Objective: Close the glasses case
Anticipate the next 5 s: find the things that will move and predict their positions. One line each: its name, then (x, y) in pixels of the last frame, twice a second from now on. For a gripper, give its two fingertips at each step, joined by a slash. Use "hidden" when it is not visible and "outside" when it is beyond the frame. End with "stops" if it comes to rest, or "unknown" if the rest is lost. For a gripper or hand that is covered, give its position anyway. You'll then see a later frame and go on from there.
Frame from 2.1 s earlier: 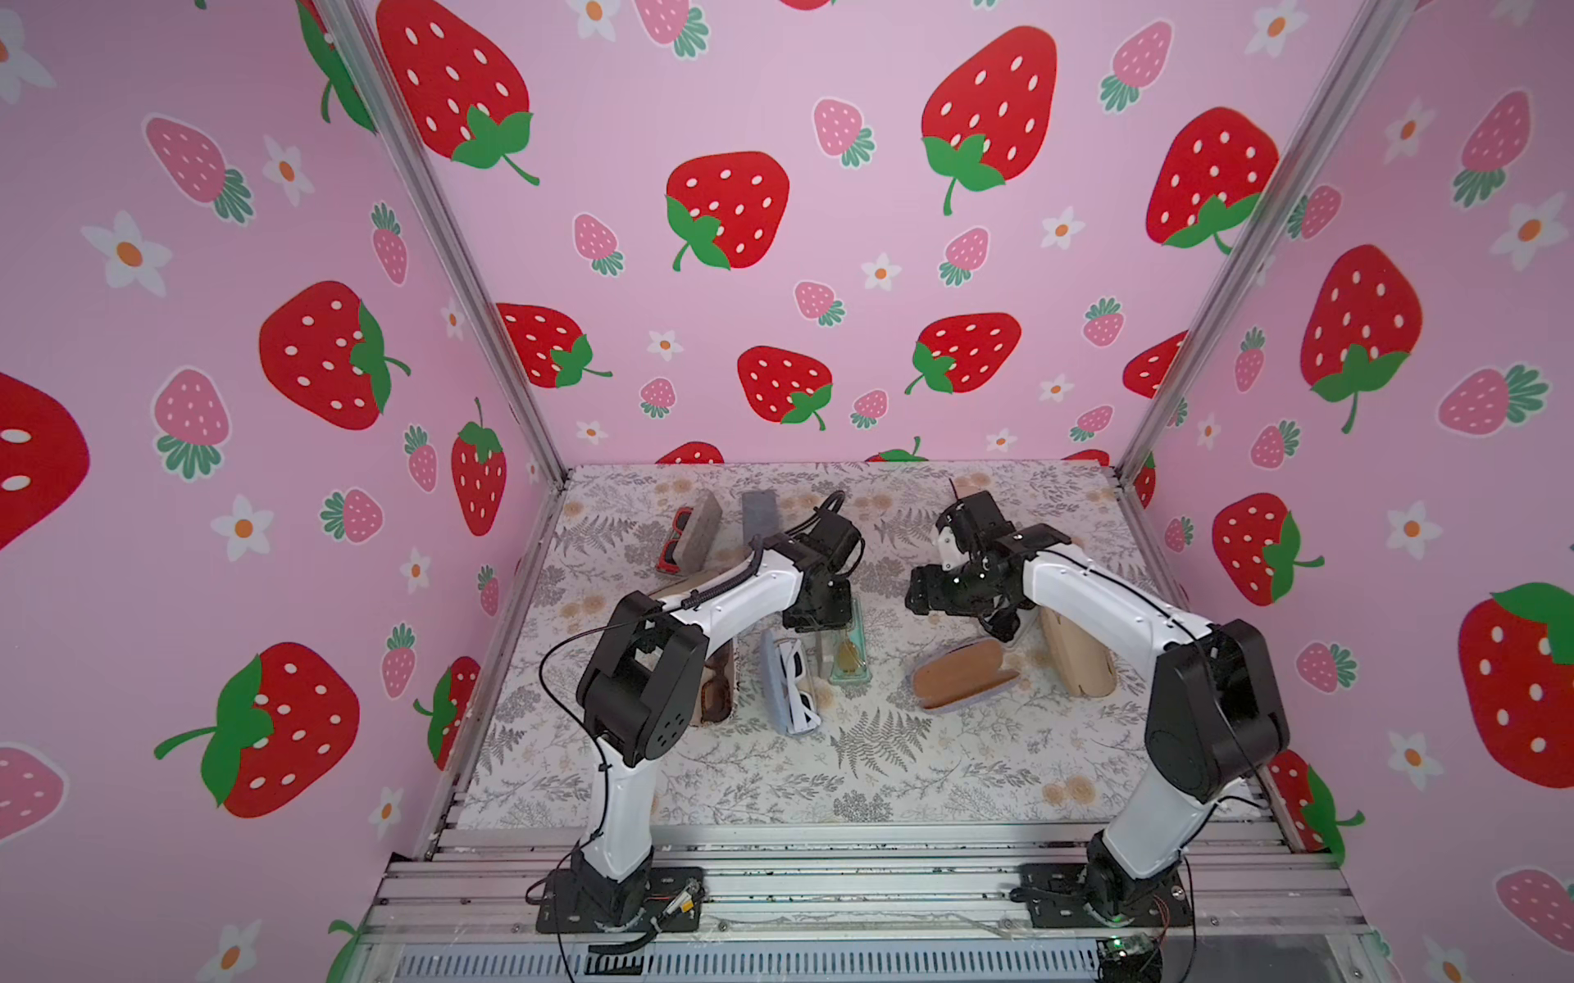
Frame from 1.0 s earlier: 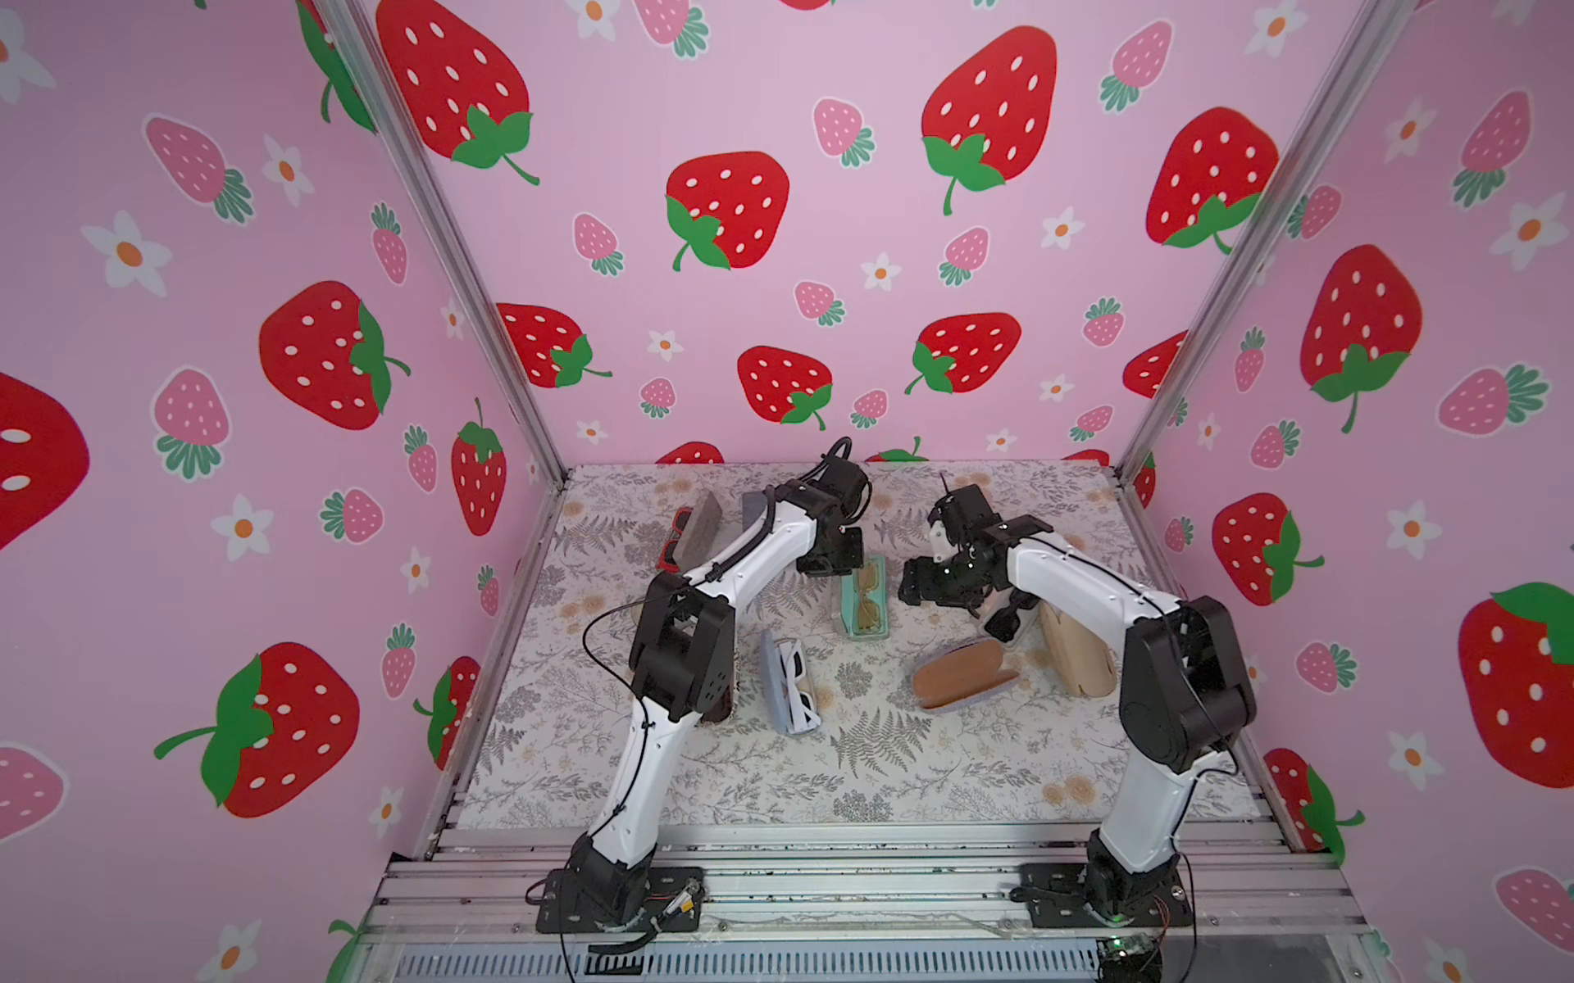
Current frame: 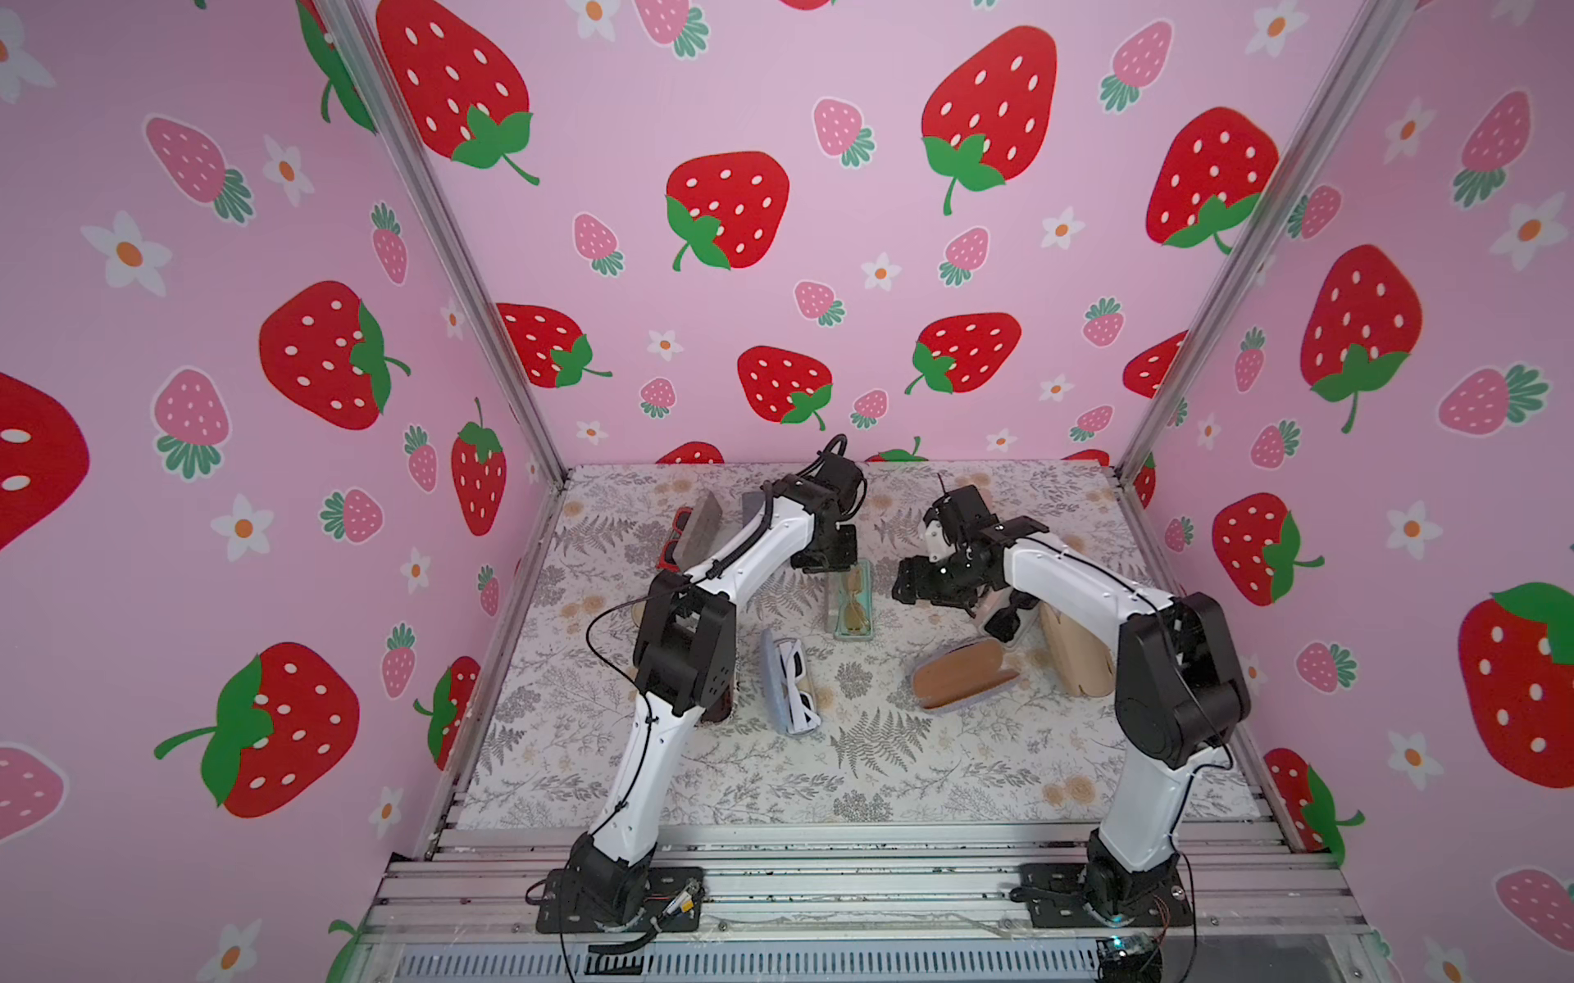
left gripper: (821, 575)/(836, 575) (815, 566)/(834, 566) (803, 571)/(814, 571) (802, 594)/(812, 594) (815, 591)/(825, 591) (828, 588)/(838, 588) (828, 585)/(856, 584) (824, 583)/(874, 580) (823, 609)/(886, 610) (827, 615)/(882, 617) (818, 600)/(869, 601)
right gripper: (895, 597)/(905, 602) (902, 595)/(910, 600) (897, 592)/(904, 597) (886, 600)/(894, 605) (882, 601)/(890, 605) (878, 602)/(886, 605) (886, 593)/(894, 596) (897, 581)/(904, 586) (918, 571)/(925, 578) (925, 579)/(932, 587) (925, 586)/(932, 593)

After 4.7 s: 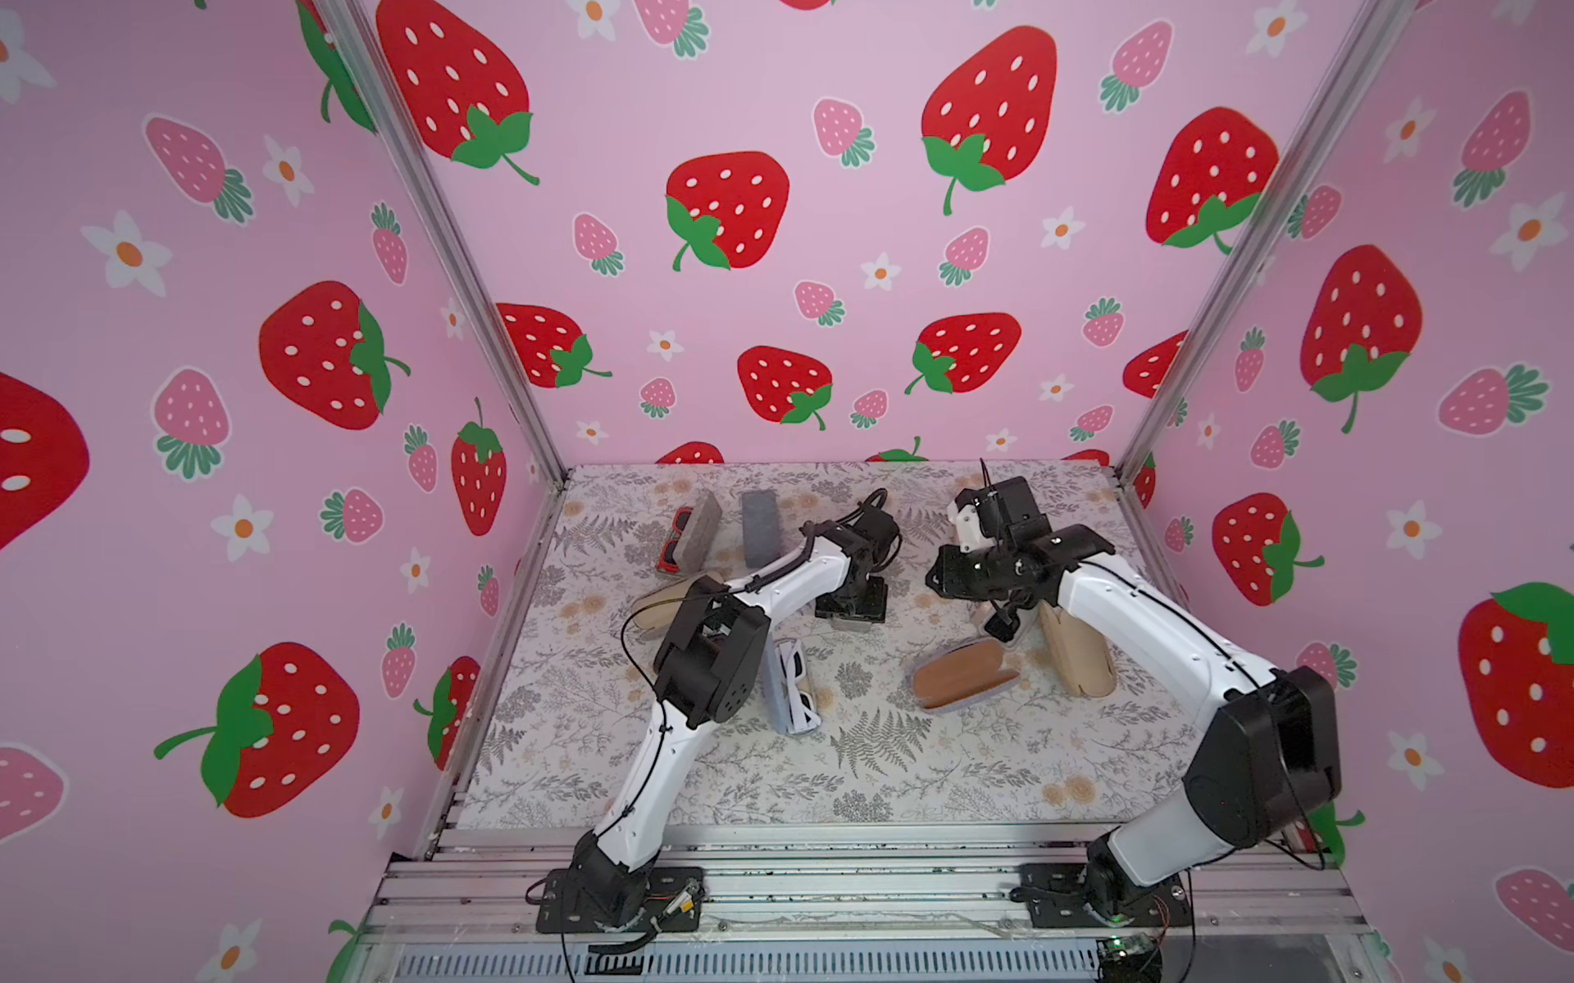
gray glasses case with green lining: (853, 595) (835, 566) (817, 537) (809, 526) stops
lavender glasses case with brown lining: (962, 673) (962, 673) (962, 673) (962, 673) (962, 673) (962, 673) (961, 672) (953, 669) (912, 653) (874, 623) (865, 617)
left gripper: (829, 617)/(880, 619) (810, 588)/(861, 590) (792, 559)/(842, 560) (782, 550)/(836, 550) (856, 606)/(892, 604) (919, 657)/(940, 651) (933, 677)/(951, 669) (921, 672)/(931, 665) (882, 661)/(892, 658) (849, 636)/(859, 636) (843, 628)/(857, 628)
right gripper: (927, 582)/(935, 590) (923, 589)/(931, 596) (919, 595)/(926, 602) (915, 602)/(922, 609) (945, 627)/(954, 638) (969, 647)/(980, 662) (971, 651)/(984, 666) (970, 651)/(982, 666) (954, 649)/(967, 665) (937, 644)/(949, 658) (929, 630)/(942, 642)

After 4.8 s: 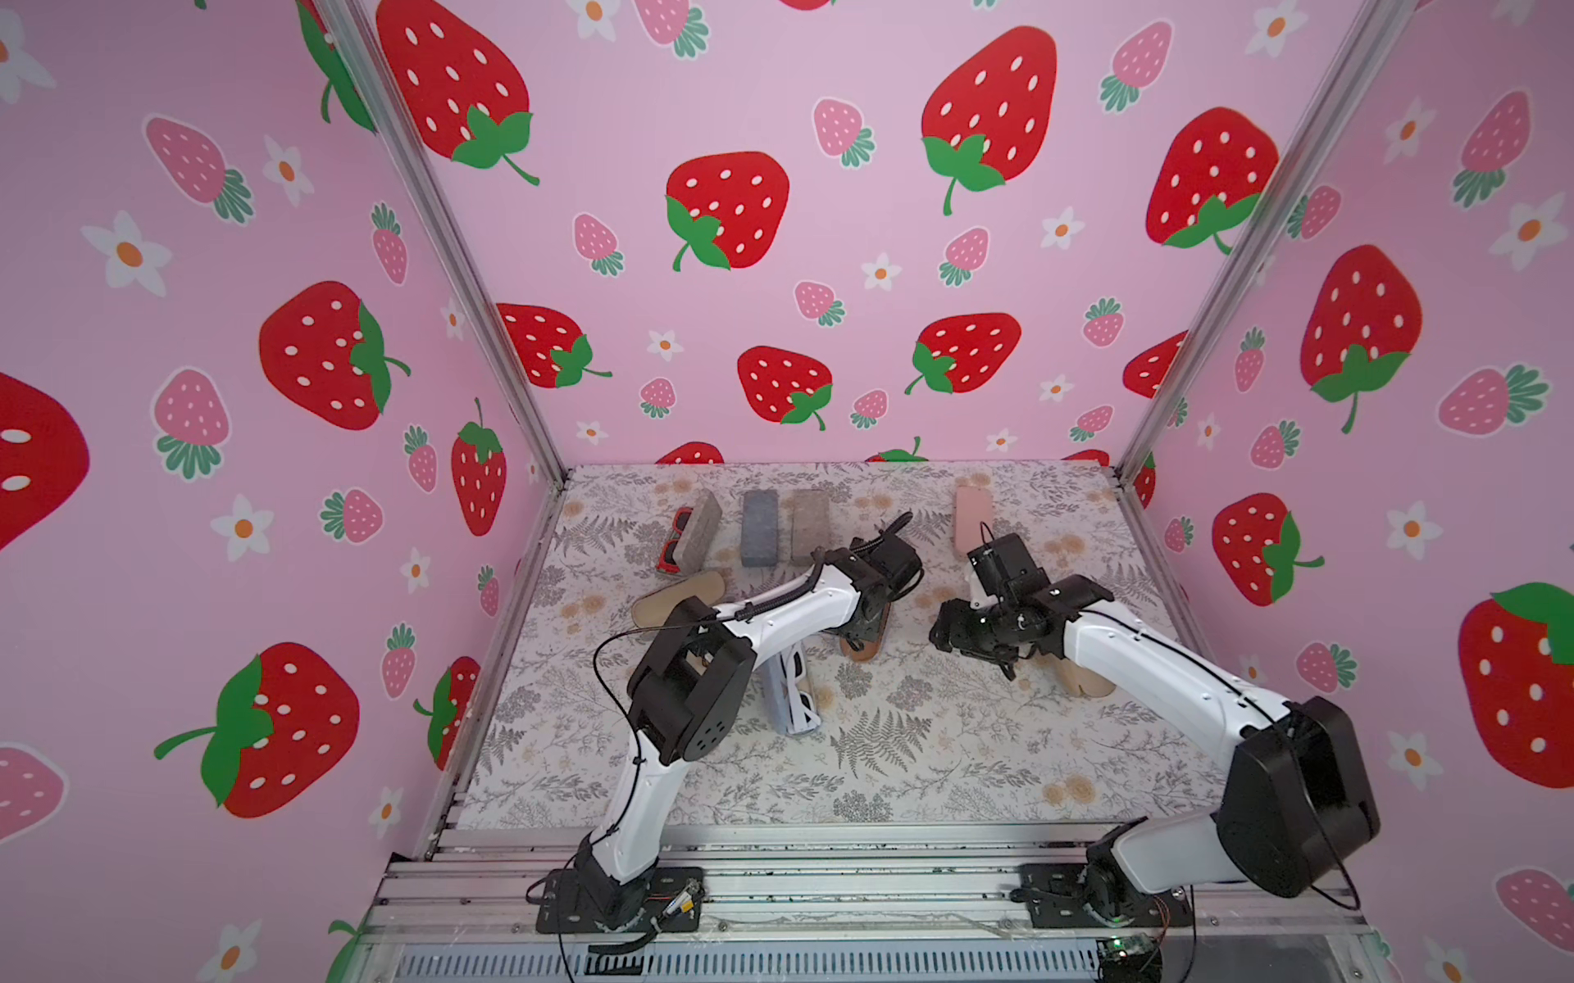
right gripper: (932, 636)/(944, 649) (925, 620)/(938, 632) (917, 608)/(929, 619) (905, 611)/(913, 617) (895, 616)/(902, 621) (889, 617)/(896, 622) (883, 617)/(891, 622) (880, 617)/(888, 622) stops

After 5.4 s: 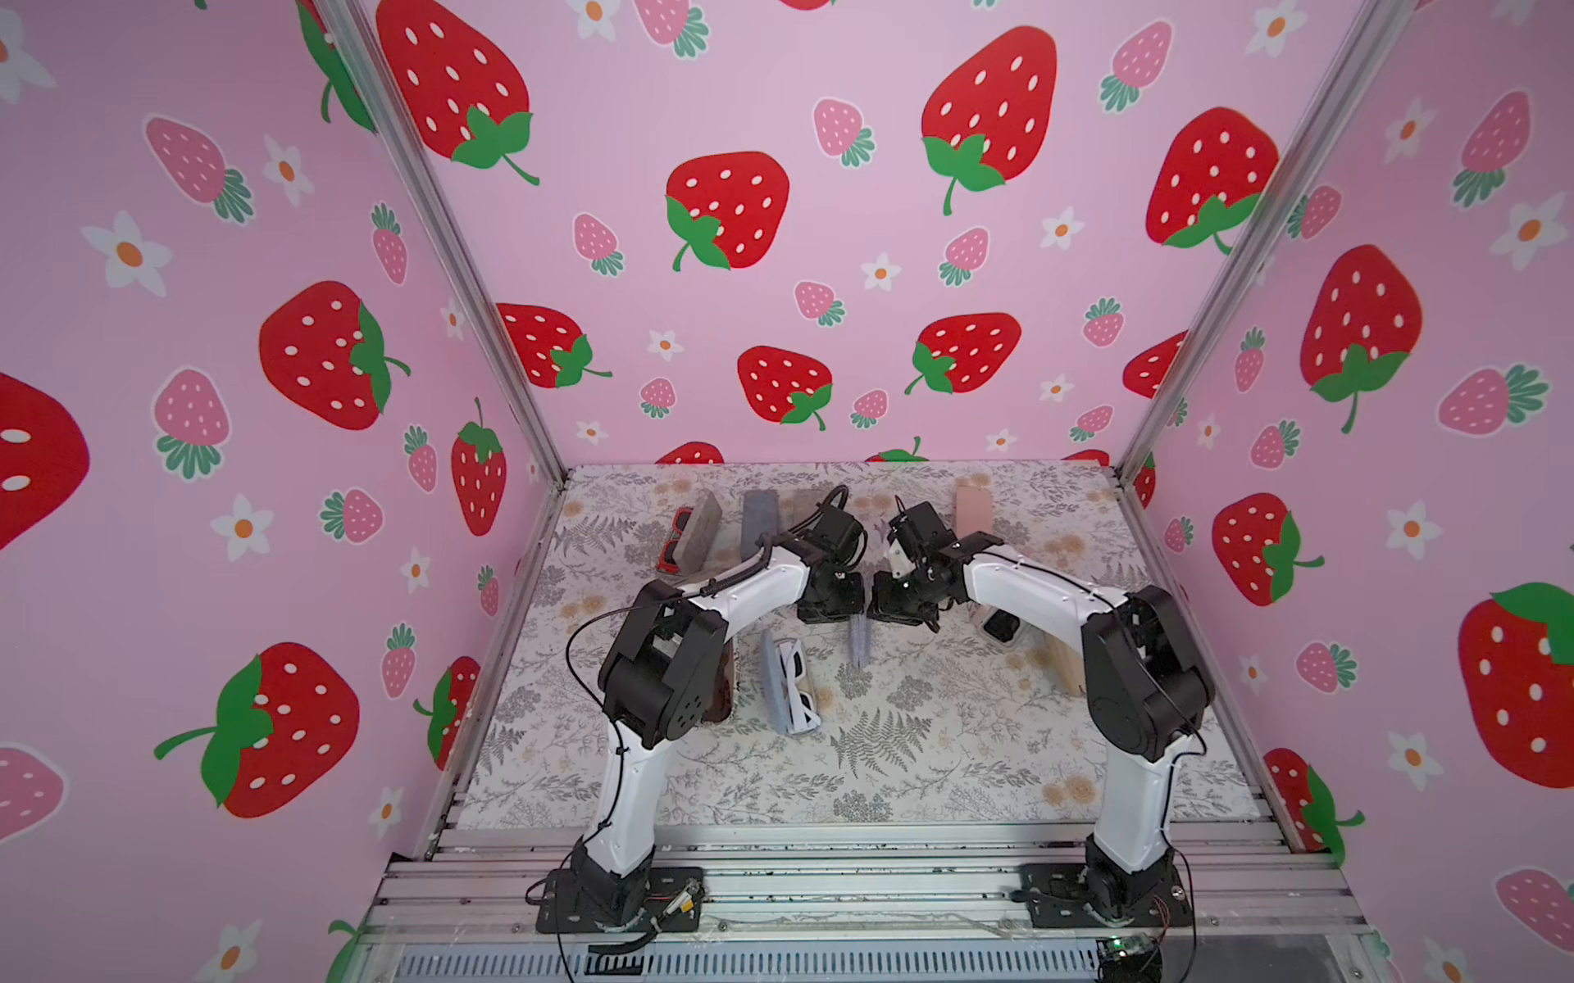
lavender glasses case with brown lining: (858, 622) (861, 622) (858, 622) (861, 611) (920, 558) (932, 538) stops
left gripper: (839, 617)/(849, 617) (821, 614)/(831, 614) (792, 597)/(809, 592) (762, 602)/(779, 597) (760, 608)/(777, 604) (762, 609)/(779, 605) (766, 607)/(784, 603) (765, 621)/(789, 616) (765, 681)/(795, 680) (758, 705)/(794, 705) (763, 705)/(785, 705)
right gripper: (871, 612)/(878, 617) (858, 617)/(878, 622) (841, 627)/(878, 629) (843, 614)/(874, 616) (907, 563)/(935, 565) (920, 545)/(947, 547) (924, 545)/(955, 550) (929, 585)/(957, 596) (912, 636)/(935, 648) (897, 656)/(920, 669) (894, 658)/(916, 670)

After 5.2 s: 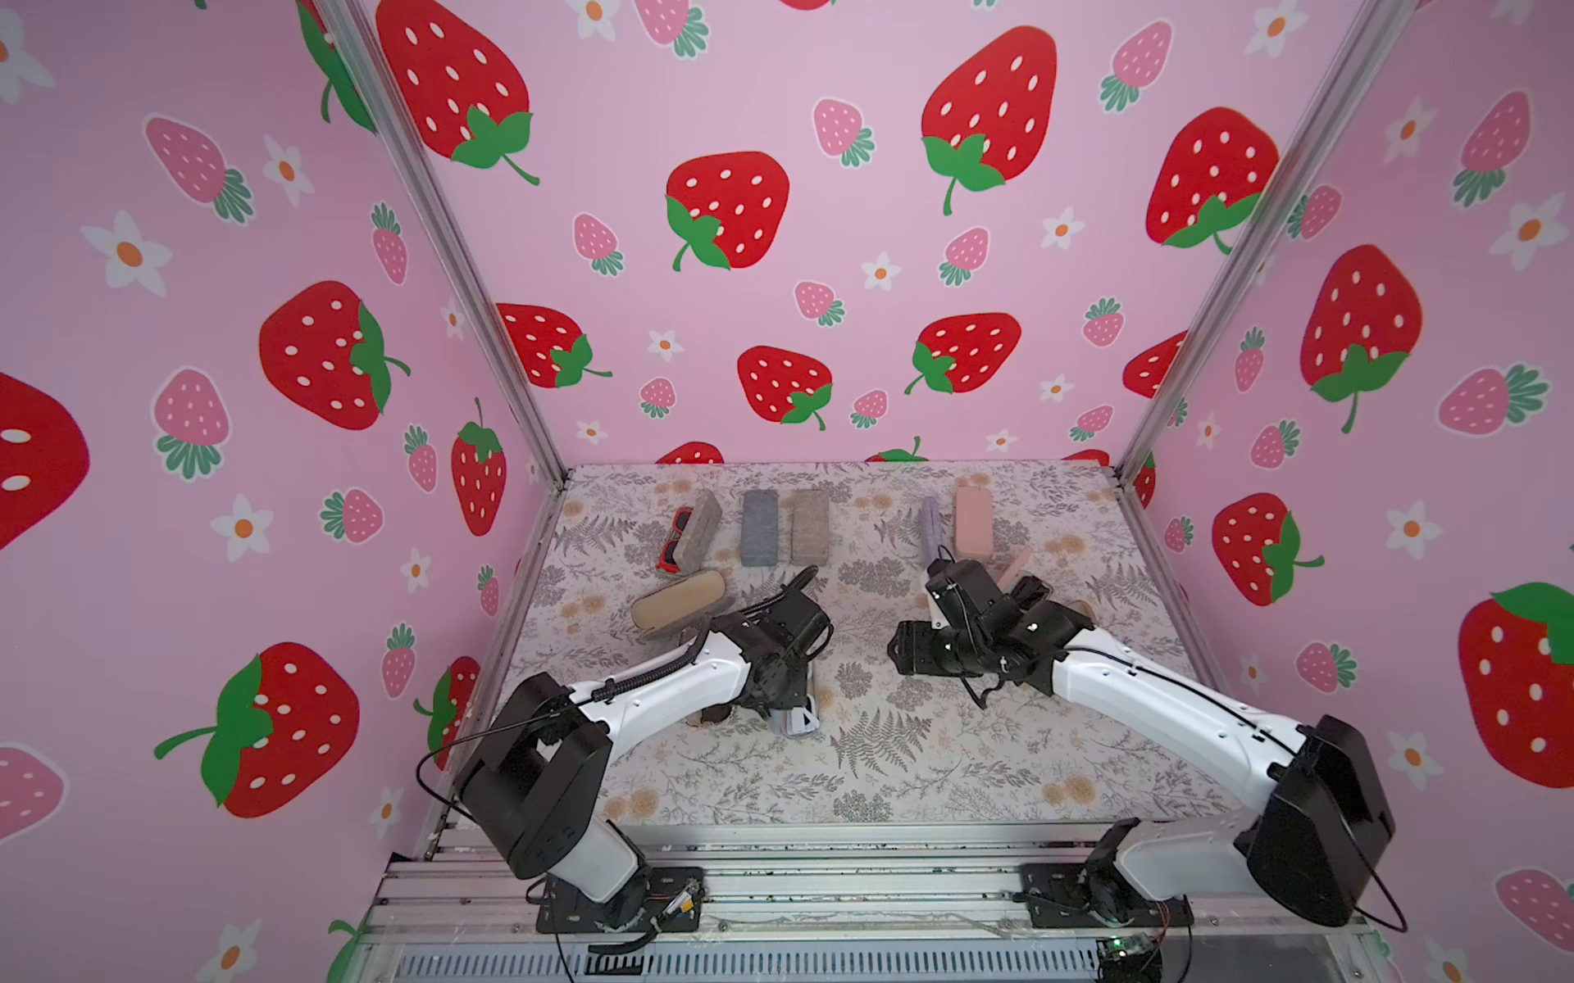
light blue glasses case with tan lining: (790, 683) (807, 683) (836, 661) stops
white sunglasses: (802, 686) (819, 688) (849, 664) (856, 661) (851, 660) (836, 659) stops
left gripper: (765, 705)/(782, 705) (780, 700)/(790, 700) (809, 676)/(819, 676) (814, 673)/(824, 673) (808, 665)/(825, 665) (797, 641)/(821, 641) (787, 659)/(797, 659) (794, 659)/(803, 659) (799, 659)/(809, 659) (806, 660)/(816, 660) (813, 660)/(822, 660)
right gripper: (893, 659)/(915, 671) (893, 661)/(915, 673) (890, 659)/(912, 671) (890, 656)/(912, 668) (891, 653)/(911, 665) (893, 644)/(905, 654) (873, 656)/(880, 661) stops

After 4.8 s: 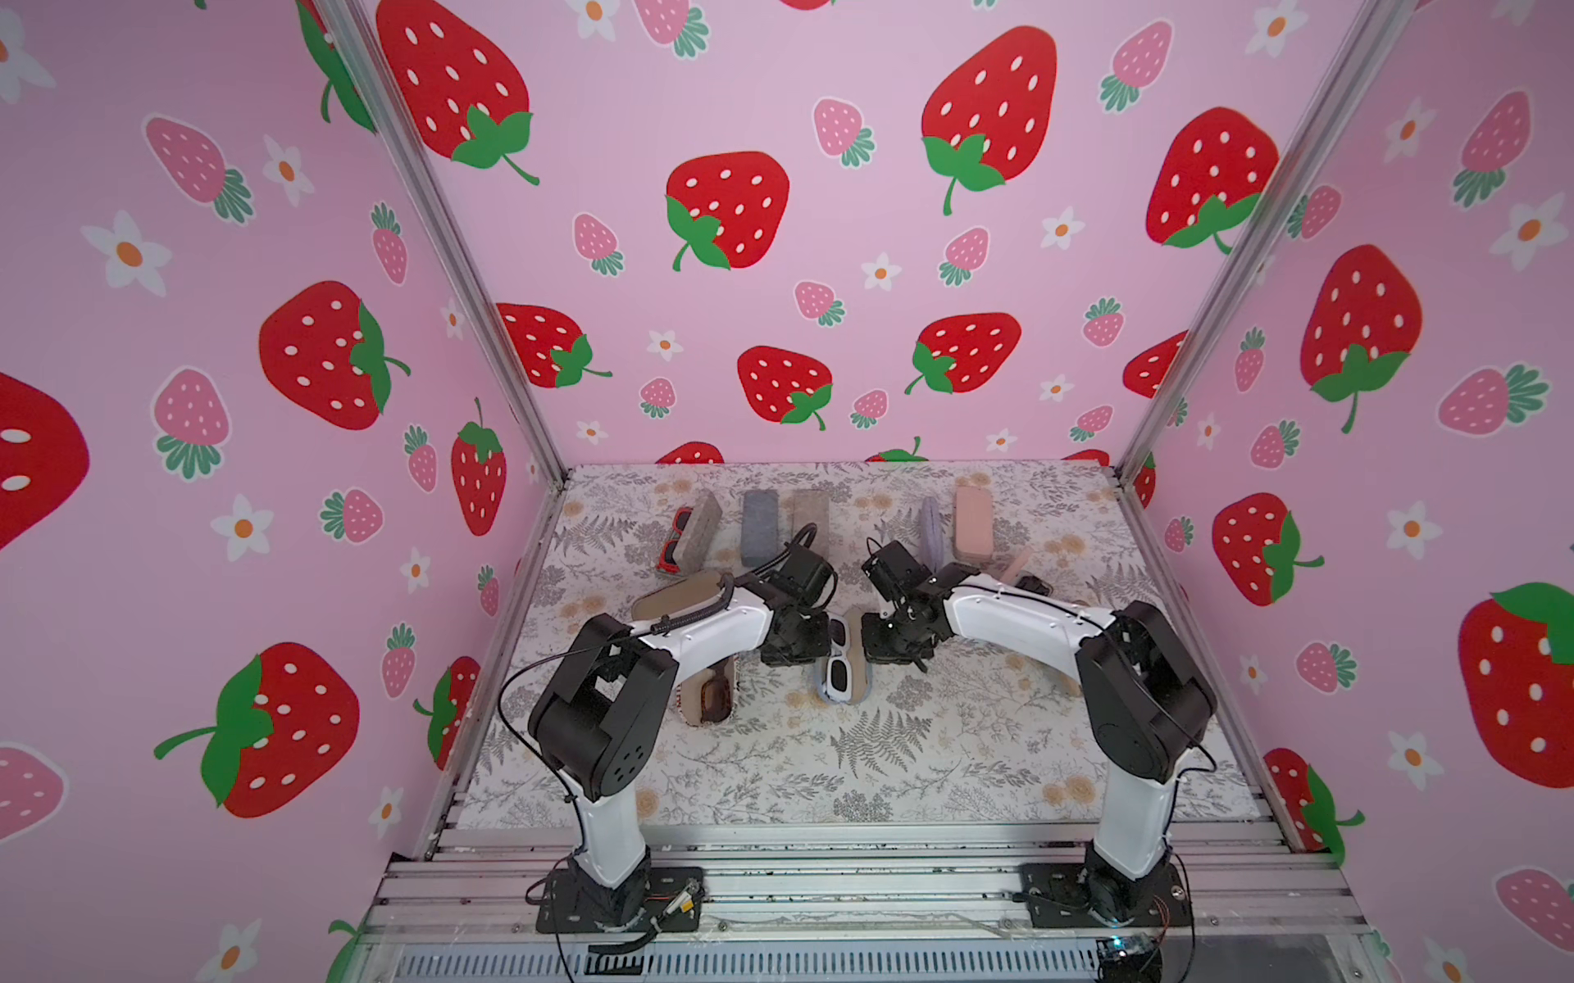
light blue glasses case with tan lining: (844, 656) (841, 656) (839, 656) (839, 656) (838, 655) (836, 654) (867, 606) (889, 566) stops
left gripper: (812, 661)/(821, 661) (814, 659)/(824, 659) (818, 657)/(827, 657) (809, 656)/(818, 656) (777, 654)/(790, 652) (735, 651)/(755, 644) (728, 662)/(747, 655) (723, 673)/(744, 666) (713, 681)/(738, 672) (695, 688)/(723, 679) (678, 699)/(704, 691)
right gripper: (863, 656)/(871, 661) (858, 654)/(866, 659) (853, 654)/(860, 659) (852, 651)/(861, 657) (841, 653)/(860, 659) (819, 661)/(853, 664) (853, 607)/(883, 611) (877, 563)/(904, 568) (880, 557)/(911, 562) (875, 573)/(905, 579) (859, 600)/(882, 610)

